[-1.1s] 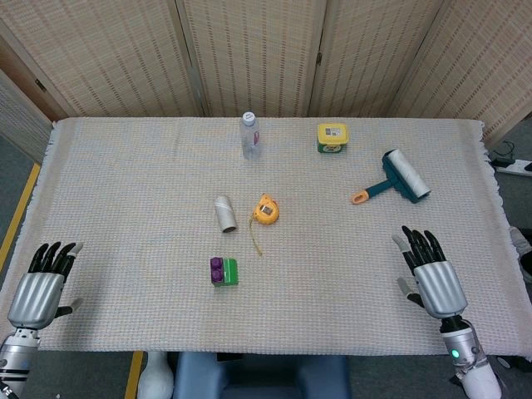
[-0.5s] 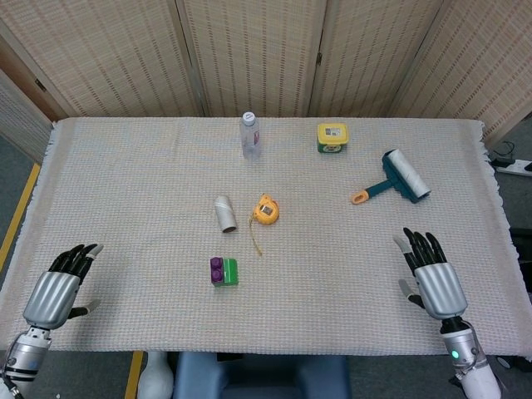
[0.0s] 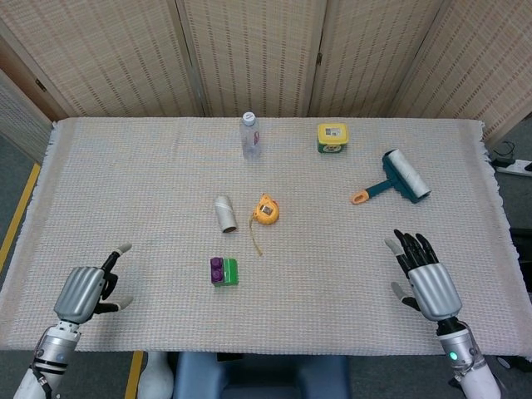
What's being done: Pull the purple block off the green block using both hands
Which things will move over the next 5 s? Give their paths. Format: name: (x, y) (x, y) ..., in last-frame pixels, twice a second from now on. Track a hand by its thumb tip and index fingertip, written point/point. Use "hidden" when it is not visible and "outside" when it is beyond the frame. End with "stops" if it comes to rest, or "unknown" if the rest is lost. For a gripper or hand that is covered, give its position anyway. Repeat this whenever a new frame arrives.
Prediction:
purple block: (217, 269) (217, 269) (217, 269) (217, 270) (219, 271) (219, 271) (218, 270) (216, 270) (213, 263) (209, 246) (211, 241)
green block: (226, 273) (226, 273) (226, 273) (226, 273) (228, 273) (228, 273) (228, 273) (227, 273) (225, 265) (224, 246) (227, 241)
left robot hand: (132, 298)/(130, 245) (162, 301)/(162, 254) (199, 300)/(200, 254) (214, 294)/(216, 251) (221, 292)/(224, 254) (225, 287)/(224, 254) (222, 286)/(220, 256) (221, 285)/(219, 256) (218, 278)/(216, 249) (217, 261)/(212, 231) (219, 256)/(214, 226)
right robot hand: (392, 283)/(386, 239) (398, 284)/(394, 238) (400, 281)/(396, 235) (400, 282)/(396, 236) (399, 282)/(395, 236) (400, 282)/(396, 236) (400, 282)/(395, 236) (394, 283)/(390, 236) (368, 282)/(361, 236) (318, 273)/(309, 228) (276, 259)/(266, 217)

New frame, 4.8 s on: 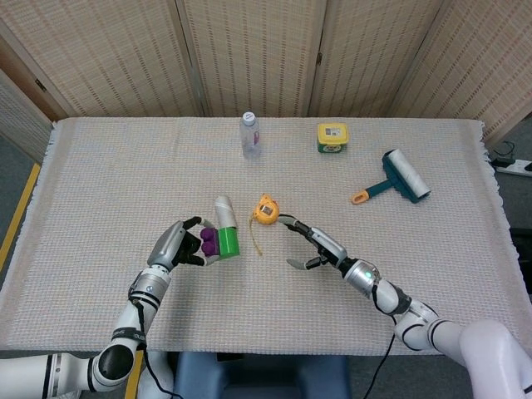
purple block: (210, 242) (211, 239) (218, 239) (222, 243) (224, 242) (226, 238) (208, 231) (185, 252) stops
green block: (226, 243) (228, 239) (233, 239) (236, 244) (237, 242) (241, 241) (247, 244) (276, 258) (303, 260) (300, 257) (298, 254)
left robot hand: (219, 257)/(214, 227) (220, 254)/(215, 224) (226, 254)/(220, 223) (230, 258)/(224, 228) (231, 257)/(227, 227) (233, 254)/(230, 222) (214, 247)/(210, 215) (187, 268)/(188, 239) (185, 269)/(184, 240) (187, 265)/(184, 222) (189, 262)/(184, 211)
right robot hand: (288, 261)/(278, 219) (259, 255)/(249, 214) (247, 259)/(236, 222) (242, 260)/(231, 228) (242, 258)/(234, 226) (247, 255)/(241, 224) (258, 257)/(249, 227) (289, 268)/(274, 240) (314, 271)/(302, 243) (321, 269)/(305, 231) (326, 268)/(307, 224)

